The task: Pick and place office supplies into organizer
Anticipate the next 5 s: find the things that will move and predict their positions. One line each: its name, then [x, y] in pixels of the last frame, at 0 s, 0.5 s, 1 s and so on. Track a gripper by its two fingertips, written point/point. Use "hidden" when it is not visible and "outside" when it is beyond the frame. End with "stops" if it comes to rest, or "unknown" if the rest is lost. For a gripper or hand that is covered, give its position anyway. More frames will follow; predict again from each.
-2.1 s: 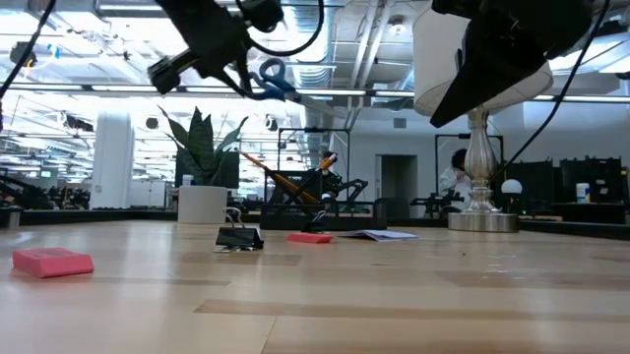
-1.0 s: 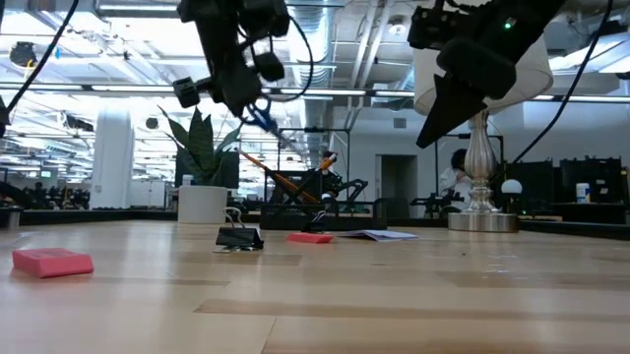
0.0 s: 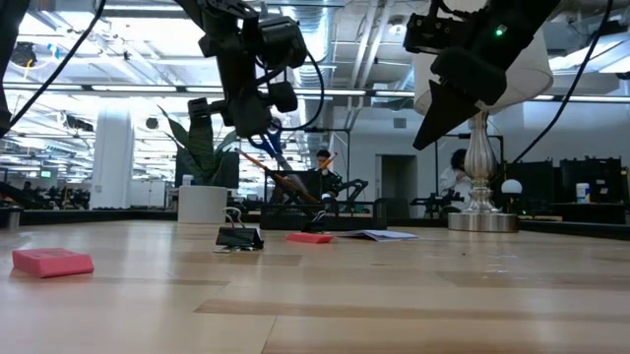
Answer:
blue-handled scissors: [278, 155] [281, 153] [281, 162] [281, 171] stops
robot's left gripper: [249, 135]/[246, 135] [251, 134]/[248, 135] [252, 144]/[249, 145] [258, 145]/[248, 147] [266, 142]/[251, 146] [271, 137]/[254, 143] [271, 104]/[256, 115] [236, 38]/[233, 38] outside [175, 13]/outside [145, 33]/[120, 13]
robot's right gripper: [416, 148]/[417, 146] [415, 147]/[416, 146] [415, 147]/[417, 146] [415, 147]/[417, 146] [415, 147]/[417, 146] [415, 147]/[417, 146] [415, 147]/[416, 146] [383, 109]/[388, 111] [394, 109]/[399, 113] [374, 143]/[380, 149] [330, 147]/[342, 153]

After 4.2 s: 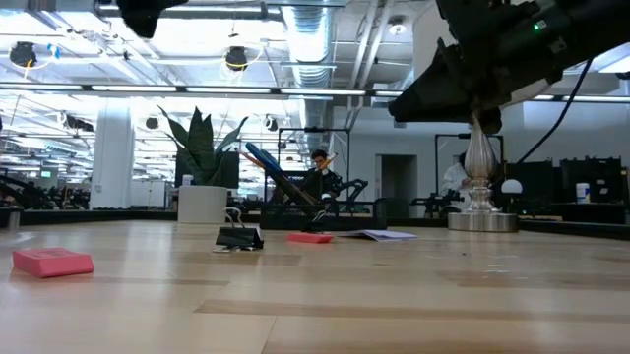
black binder clip: [239, 236] [239, 236] [239, 236] [239, 236] [239, 236] [239, 236] [239, 236] [241, 235] [229, 234] [236, 230] [263, 175]
robot's left gripper: outside [165, 21]/[148, 2] [136, 51]/[108, 33] [96, 41]/[53, 17] [86, 49]/[40, 25] [91, 52]/[47, 29] stops
robot's right gripper: [390, 113]/[394, 118] [350, 160]/[358, 166] [334, 144]/[344, 148] [288, 156]/[300, 162] [233, 162]/[251, 166] [230, 202]/[245, 202] [224, 211]/[239, 212] [228, 215]/[239, 215] [234, 213]/[235, 213] [240, 212]/[240, 212] [263, 163]/[263, 163]

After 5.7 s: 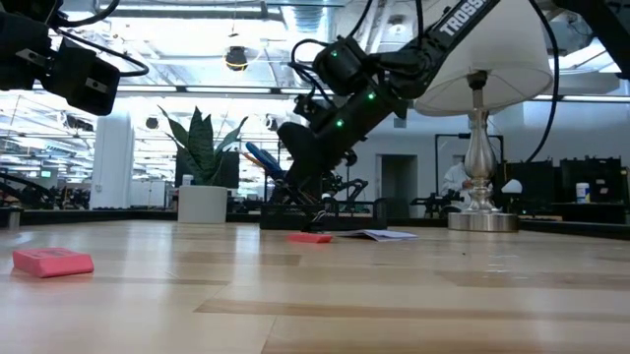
black binder clip: [282, 195] [288, 203] [293, 210] [293, 213] stops
robot's right gripper: [287, 179]/[287, 179] [286, 181]/[291, 181] [304, 196]/[306, 194] [304, 172]/[304, 169] [312, 175]/[312, 171] [313, 176]/[313, 172] [316, 183]/[316, 172] [316, 178]/[316, 166] [317, 173]/[320, 162] [323, 182]/[327, 169] [327, 190]/[330, 176]

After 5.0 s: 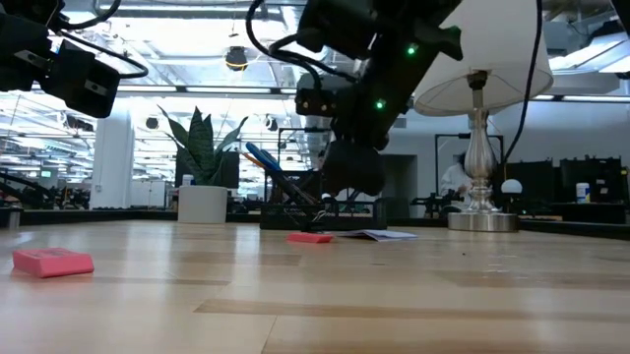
robot's right gripper: [327, 190]/[330, 176] [329, 201]/[329, 188] [324, 207]/[322, 196] [321, 208]/[319, 199] [321, 210]/[319, 201] [321, 212]/[320, 203] [321, 213]/[319, 204] [321, 213]/[320, 205] [329, 223]/[327, 215] [319, 217]/[318, 210] [319, 217]/[319, 210]

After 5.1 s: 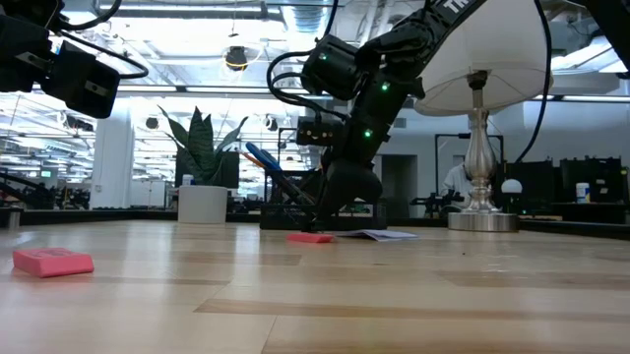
black binder clip: [315, 225] [314, 222] [310, 216] [303, 201] [290, 179] [302, 202] [307, 212] [307, 215] [307, 215] [307, 215] hidden
robot's right gripper: [319, 217]/[319, 211] [318, 213]/[318, 213] [318, 213]/[318, 213] [304, 192]/[304, 192] [294, 169]/[294, 169] [305, 178]/[305, 177] [297, 174]/[299, 172] [298, 176]/[309, 176] [301, 119]/[339, 129] [327, 160]/[361, 168] [289, 246]/[327, 242]

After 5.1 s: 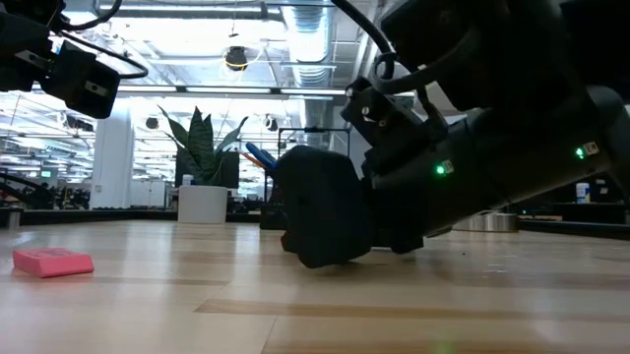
robot's right gripper: [287, 246]/[326, 241] [301, 254]/[338, 247] [306, 257]/[342, 248] [311, 257]/[346, 247] [313, 257]/[347, 247] [313, 257]/[347, 247] [304, 258]/[336, 248] [300, 258]/[332, 249] [300, 258]/[332, 249] [303, 257]/[325, 251] [303, 254]/[319, 249]

